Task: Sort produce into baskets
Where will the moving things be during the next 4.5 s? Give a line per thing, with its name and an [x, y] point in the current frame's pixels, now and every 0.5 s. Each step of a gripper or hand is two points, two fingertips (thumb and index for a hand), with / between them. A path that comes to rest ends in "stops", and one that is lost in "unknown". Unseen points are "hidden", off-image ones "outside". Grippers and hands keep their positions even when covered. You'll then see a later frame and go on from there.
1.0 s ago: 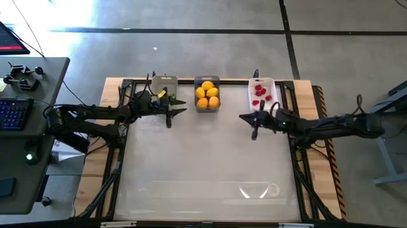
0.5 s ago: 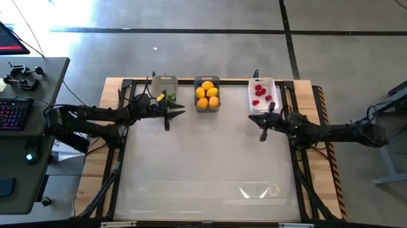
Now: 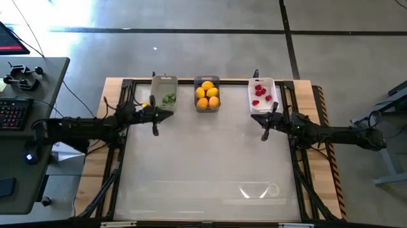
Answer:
human hand: outside outside outside outside outside outside [0, 181]/[4, 179] [2, 169]/[12, 168] [10, 153]/[21, 149] [15, 147]/[25, 142]
robot's left gripper: [174, 113]/[174, 113] [167, 115]/[167, 115] [158, 111]/[158, 111] stops

